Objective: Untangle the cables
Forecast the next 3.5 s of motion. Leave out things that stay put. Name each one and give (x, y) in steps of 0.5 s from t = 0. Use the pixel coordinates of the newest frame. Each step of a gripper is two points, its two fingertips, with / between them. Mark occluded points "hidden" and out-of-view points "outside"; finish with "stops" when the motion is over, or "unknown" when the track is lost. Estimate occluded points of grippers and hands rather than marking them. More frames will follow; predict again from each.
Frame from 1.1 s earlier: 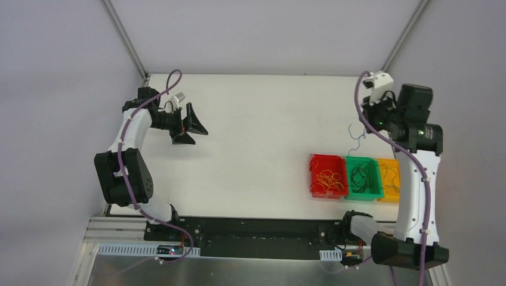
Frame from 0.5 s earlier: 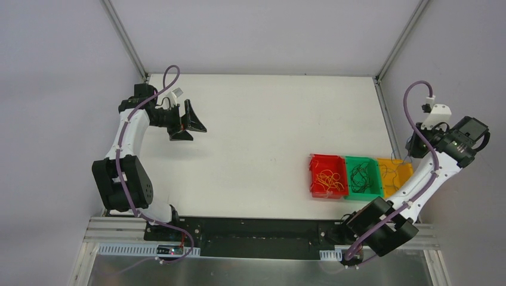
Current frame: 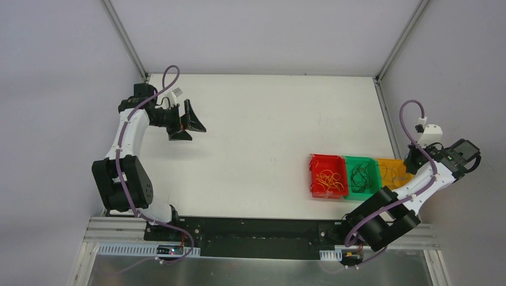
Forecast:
thin blue cable: (397, 172) (391, 173) (409, 162) (400, 170) hidden hidden (387, 178) (387, 178)
robot's left gripper: (192, 137)/(206, 130) (192, 137)/(206, 130) (192, 136)/(206, 129) (192, 137)/(206, 129) (192, 137)/(206, 129) (192, 137)/(206, 129) (191, 136)/(205, 127) (181, 118)/(198, 111)
robot's right gripper: (405, 162)/(405, 162) (392, 173)/(392, 173) (416, 143)/(416, 143) (396, 160)/(396, 160) (387, 177)/(387, 177) (382, 177)/(391, 176) (387, 148)/(409, 144) (333, 108)/(354, 107)

